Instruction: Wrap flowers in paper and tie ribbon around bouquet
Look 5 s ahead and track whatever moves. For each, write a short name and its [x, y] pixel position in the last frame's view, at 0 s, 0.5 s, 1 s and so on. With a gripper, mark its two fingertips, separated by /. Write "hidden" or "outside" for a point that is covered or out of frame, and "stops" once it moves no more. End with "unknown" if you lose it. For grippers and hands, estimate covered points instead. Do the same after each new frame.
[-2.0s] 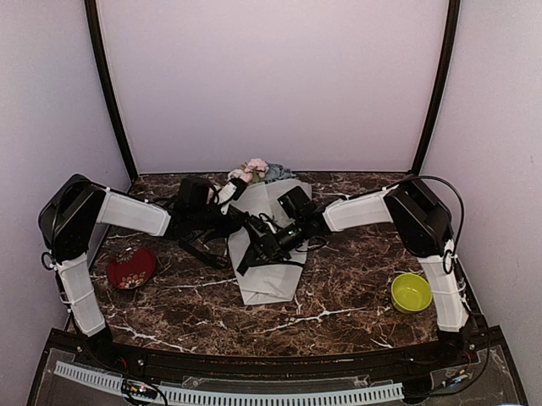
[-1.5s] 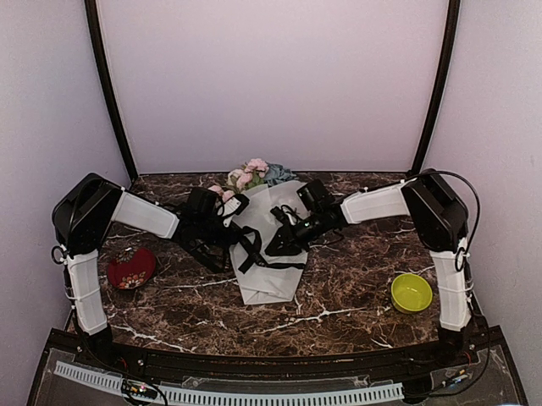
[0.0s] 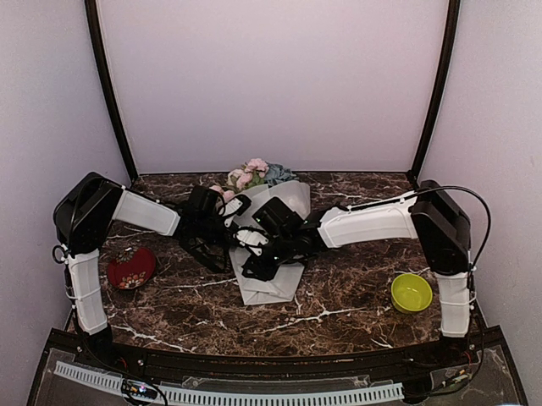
robot's right gripper: [244, 275]/[250, 265] [245, 268]/[249, 263] [242, 266]/[249, 256] [242, 260]/[247, 254] [241, 263]/[246, 256] [240, 263]/[243, 258] [242, 263]/[246, 257] [245, 266]/[245, 266] [243, 258]/[244, 257] [244, 258]/[244, 258] [245, 248]/[245, 248]

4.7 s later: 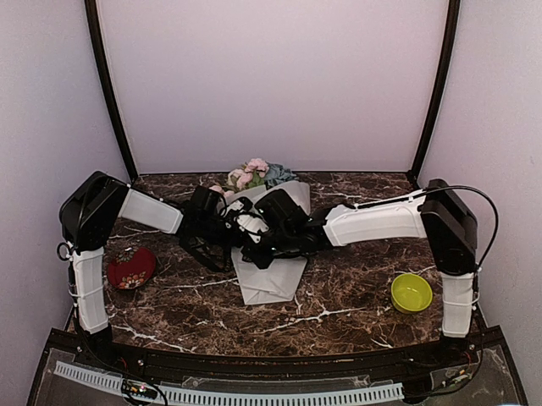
black ribbon: [240, 249] [241, 247] [242, 245] [242, 243] [243, 241] [244, 239] [244, 237] [244, 237] [244, 237] [247, 236] [252, 235]
robot's left gripper: [246, 239]/[247, 239] [246, 238]/[253, 244] [246, 231]/[252, 244] [252, 217]/[255, 236] [265, 218]/[267, 233] [269, 221]/[270, 221] [269, 223]/[269, 223] [267, 221]/[267, 221] [266, 220]/[268, 225] [228, 226]/[237, 234] [216, 263]/[227, 273]
robot's right gripper: [243, 253]/[243, 253] [256, 243]/[256, 243] [279, 230]/[279, 230] [271, 216]/[271, 216] [267, 201]/[267, 201] [265, 197]/[265, 197] [277, 210]/[286, 208] [267, 237]/[270, 234] [266, 232]/[266, 232] [265, 228]/[265, 228] [265, 227]/[265, 227]

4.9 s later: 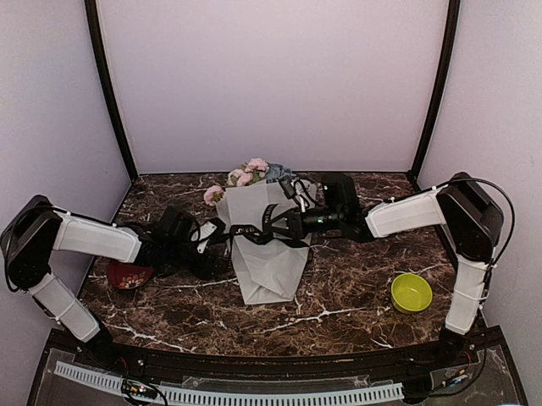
black ribbon: [252, 235] [253, 235] [254, 234] [257, 228] [258, 223] [260, 221] [254, 213] [249, 207] stops
robot's left gripper: [214, 260]/[226, 269] [218, 268]/[228, 278] [223, 268]/[229, 274] [213, 262]/[213, 262] [185, 245]/[185, 246] [193, 226]/[194, 226] [204, 201]/[205, 202] [205, 208]/[206, 208] stops
robot's right gripper: [265, 227]/[265, 227] [265, 227]/[265, 227] [265, 226]/[265, 226] [289, 199]/[289, 199] [320, 186]/[320, 186] [285, 162]/[285, 162] [261, 138]/[261, 138] [257, 111]/[257, 111] [255, 118]/[255, 118] stops

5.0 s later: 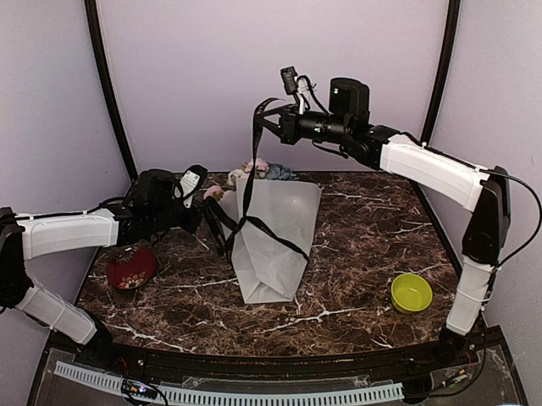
paper-wrapped flower bouquet: [269, 229] [267, 217] stops
black ribbon: [248, 207] [271, 234] [278, 240] [278, 241] [278, 241] [278, 241] [279, 242] [279, 242] [274, 242] [268, 241] [273, 239]
robot's left gripper: [205, 206]/[205, 207] [149, 243]/[149, 243] [136, 240]/[137, 240] [133, 241]/[133, 241] [130, 240]/[131, 240] [129, 241]/[130, 241] [129, 241]/[130, 241] [128, 242]/[129, 242] [128, 242]/[128, 242] [156, 206]/[156, 206] [202, 161]/[202, 161]
robot's right gripper: [257, 118]/[257, 118] [403, 225]/[403, 225] [433, 231]/[433, 231] [433, 239]/[433, 239] [433, 238]/[433, 238] [433, 238]/[433, 238] [434, 239]/[434, 239] [436, 241]/[436, 241] [436, 241]/[436, 241] [401, 206]/[401, 206] [338, 188]/[338, 188]

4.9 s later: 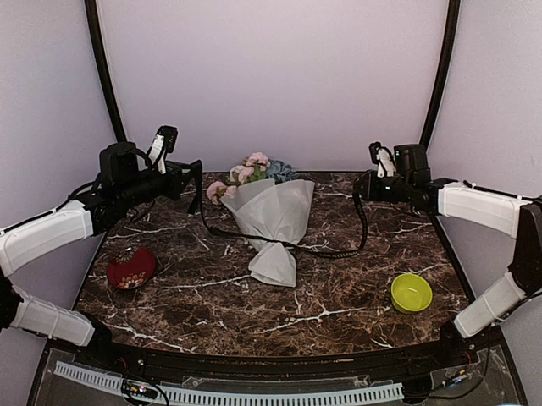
paper-wrapped flower bouquet: [267, 217] [267, 217] [267, 217] [267, 217] [267, 217] [266, 217] [259, 227] [256, 233] stops
black ribbon: [275, 239] [268, 237] [268, 240] [268, 240] [268, 240] [264, 242] [269, 254] [273, 264] [276, 268] stops
robot's left gripper: [196, 168]/[196, 168] [202, 157]/[202, 158] [196, 152]/[196, 152] [193, 149]/[193, 150] [193, 150]/[193, 150] [198, 159]/[199, 159] [217, 195]/[217, 195] [215, 247]/[227, 254] [203, 228]/[216, 239] [231, 245]/[242, 263] [247, 253]/[248, 255]
robot's right gripper: [355, 185]/[355, 185] [317, 214]/[317, 214] [324, 257]/[346, 251] [227, 234]/[243, 219] [226, 228]/[226, 228] [223, 241]/[223, 241] [229, 255]/[229, 255] [238, 251]/[238, 251] [240, 246]/[240, 246] stops

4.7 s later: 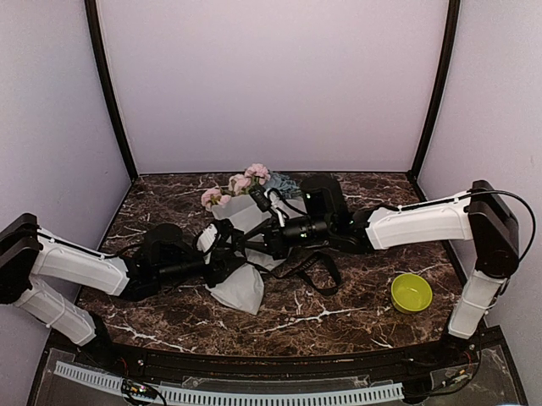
black ribbon: [278, 271] [278, 271] [278, 271] [278, 271] [278, 271] [275, 269] [257, 261] [240, 252] [226, 245] [228, 245] [233, 246]
robot's left gripper: [238, 248]/[246, 260] [248, 251]/[248, 251] [246, 251]/[246, 251] [246, 251]/[246, 251] [245, 252]/[246, 253] [245, 253]/[246, 253] [245, 255]/[245, 255] [246, 260]/[246, 261] stops
robot's right gripper: [240, 243]/[240, 243] [242, 243]/[246, 238] [309, 240]/[333, 235] [329, 278]/[330, 278] [328, 265]/[350, 262] [337, 276]/[337, 276] [258, 170]/[258, 170] [176, 200]/[176, 200] [157, 225]/[182, 213] [177, 218]/[205, 203] [179, 237]/[200, 220]

